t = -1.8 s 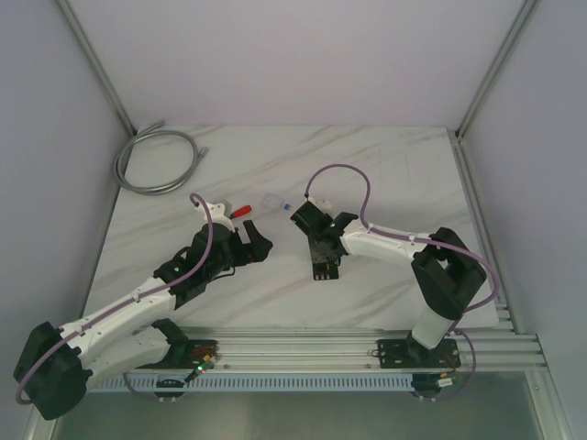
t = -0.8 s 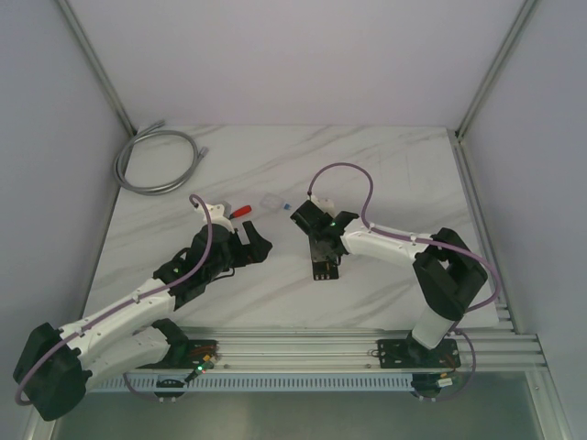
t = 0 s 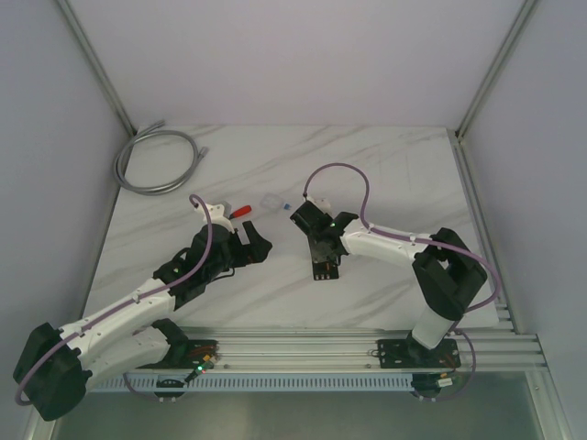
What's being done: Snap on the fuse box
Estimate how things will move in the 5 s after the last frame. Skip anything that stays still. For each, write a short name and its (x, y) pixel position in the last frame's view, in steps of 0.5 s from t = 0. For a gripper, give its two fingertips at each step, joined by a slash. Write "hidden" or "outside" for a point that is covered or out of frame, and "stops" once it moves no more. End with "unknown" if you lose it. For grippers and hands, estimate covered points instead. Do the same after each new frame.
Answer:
robot's right gripper: (322, 258)/(323, 257) (321, 258)/(323, 258) (320, 259)/(324, 258) (318, 258)/(325, 257) (322, 255)/(325, 255) (324, 255)/(324, 255) (324, 257)/(325, 257) (324, 258)/(325, 258) (323, 256)/(323, 256) (310, 245)/(317, 244) (318, 220)/(329, 216)

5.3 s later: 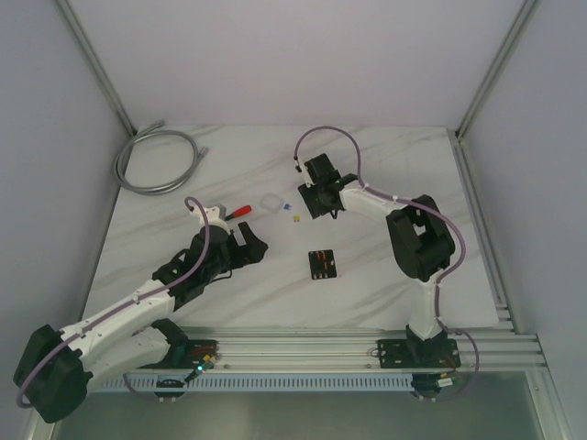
red blade fuse: hidden hidden hidden hidden hidden (317, 211) (318, 212) (315, 213) (310, 214) (299, 207) (292, 206)
robot's left gripper: (240, 251)/(266, 244) (239, 250)/(265, 243) (239, 250)/(264, 243) (239, 250)/(264, 244) (239, 250)/(264, 244) (239, 251)/(265, 244) (239, 251)/(265, 244) (240, 251)/(266, 244) (253, 233)/(275, 227) (273, 212)/(287, 210) (287, 205)/(295, 205)
robot's right gripper: (314, 213)/(325, 207) (313, 213)/(321, 208) (314, 213)/(320, 209) (314, 211)/(319, 207) (313, 211)/(321, 207) (314, 208)/(321, 206) (314, 209)/(322, 207) (316, 212)/(321, 211) (307, 210)/(313, 210) (297, 202)/(302, 203) (293, 200)/(298, 201)

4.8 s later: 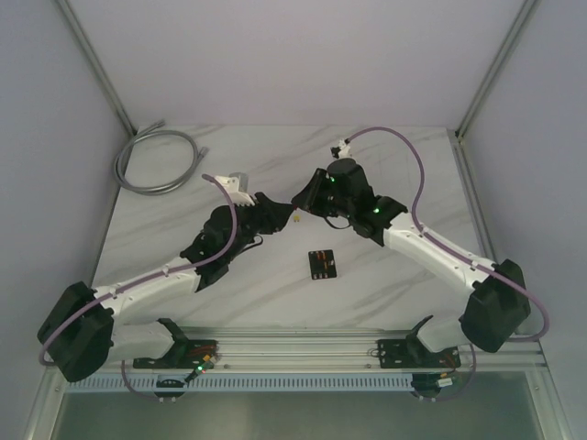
red blade fuse: (294, 207) (290, 204) (285, 202) (278, 201) (289, 211) (292, 215) (294, 218) (309, 220) (327, 253) hidden hidden
robot's left gripper: (283, 206)/(294, 205) (290, 204)/(293, 204) (291, 204)/(291, 204) (277, 201)/(277, 201) (289, 211)/(289, 211) (292, 216)/(292, 216) (294, 217)/(294, 217) (266, 204)/(283, 217) (222, 208)/(252, 209) (202, 209)/(234, 205) (194, 209)/(226, 206)
robot's right gripper: (294, 200)/(299, 202) (292, 199)/(297, 201) (291, 199)/(299, 202) (298, 198)/(307, 193) (293, 208)/(295, 198) (293, 215)/(293, 210) (294, 216)/(294, 216) (310, 215)/(310, 215) (325, 244)/(325, 244) (321, 259)/(321, 259) (322, 264)/(322, 264)

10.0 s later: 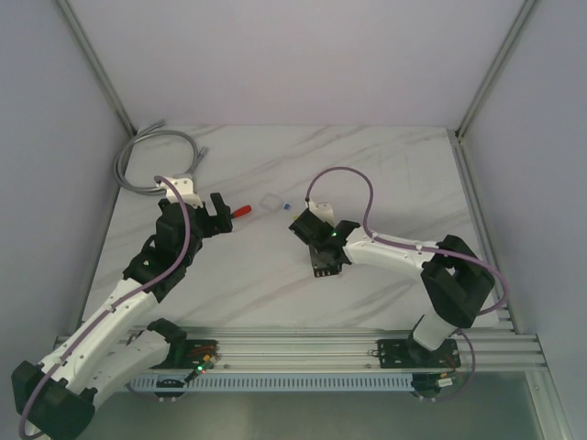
yellow blade fuse: (296, 218) (296, 218) (296, 218) (296, 218) (296, 218) (296, 218) (296, 218) (296, 218) (296, 218) (296, 219) (306, 232)
robot's left gripper: (195, 210)/(228, 207) (195, 210)/(228, 207) (195, 210)/(228, 207) (195, 210)/(228, 207) (195, 210)/(228, 207) (198, 211)/(230, 207) (200, 214)/(231, 209) (200, 218)/(230, 211) (200, 218)/(230, 212) (201, 218)/(230, 212) (216, 221)/(243, 216)
robot's right gripper: (322, 261)/(323, 260) (324, 261)/(324, 261) (323, 261)/(323, 261) (324, 262)/(324, 262) (325, 261)/(325, 261) (319, 253)/(330, 249) (299, 219)/(313, 216) (289, 208)/(301, 206) (291, 215)/(301, 214) (293, 216)/(299, 215) (303, 229)/(309, 229)

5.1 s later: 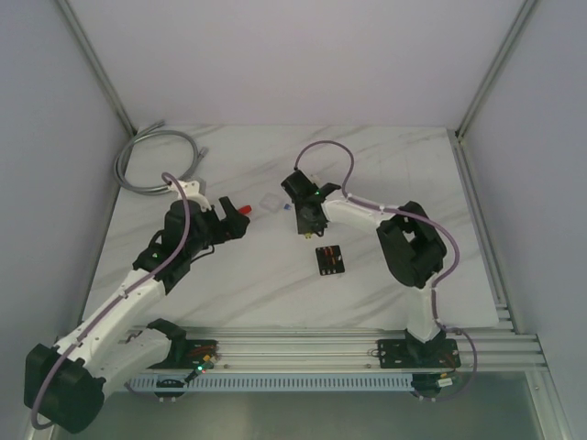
yellow blade fuse: (308, 236) (298, 223) hidden hidden hidden hidden (285, 213) (293, 221) (298, 227) stops
robot's left gripper: (221, 224)/(248, 218) (250, 231)/(270, 226) (275, 224)/(286, 222) (282, 218)/(290, 216) (287, 216)/(289, 216) (288, 215)/(288, 215) (284, 215)/(284, 215) (298, 222)/(298, 222) (299, 229)/(299, 229) stops
robot's right gripper: (305, 232)/(311, 231) (296, 217)/(302, 218) (289, 211)/(295, 212) (287, 210)/(293, 212) (286, 212)/(292, 213) (287, 209)/(296, 212) (306, 205)/(316, 199) (297, 228)/(299, 219) (301, 230)/(301, 225) (301, 231)/(301, 228) (301, 234)/(301, 232)

